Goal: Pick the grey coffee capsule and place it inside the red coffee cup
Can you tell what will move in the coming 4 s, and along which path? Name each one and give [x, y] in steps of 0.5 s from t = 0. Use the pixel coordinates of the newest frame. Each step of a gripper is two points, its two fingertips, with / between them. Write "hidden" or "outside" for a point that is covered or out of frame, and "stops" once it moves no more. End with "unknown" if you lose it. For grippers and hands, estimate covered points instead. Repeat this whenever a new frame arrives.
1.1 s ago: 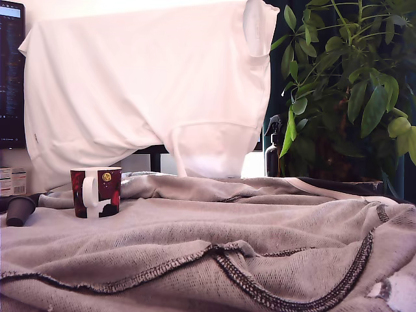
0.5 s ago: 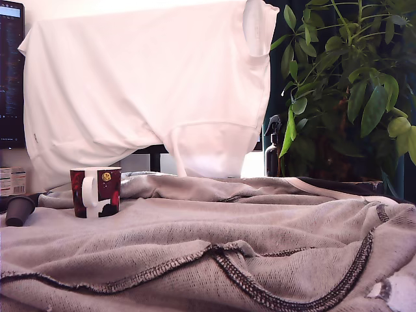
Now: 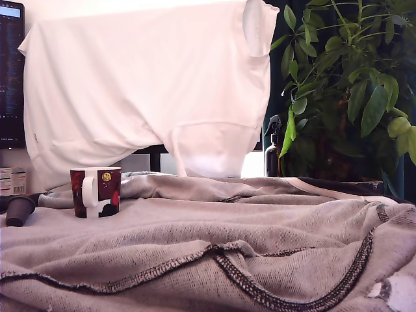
grey coffee capsule: [20, 211] [20, 211] [20, 211] [20, 211] [24, 207] [56, 169] hidden hidden hidden
gripper: outside outside/[17, 132] outside/[51, 169] outside/[46, 211] [16, 215]/[37, 209] [47, 163]/[62, 159] [93, 141]/[106, 136] [86, 145]/[110, 136] [76, 133]/[95, 130]

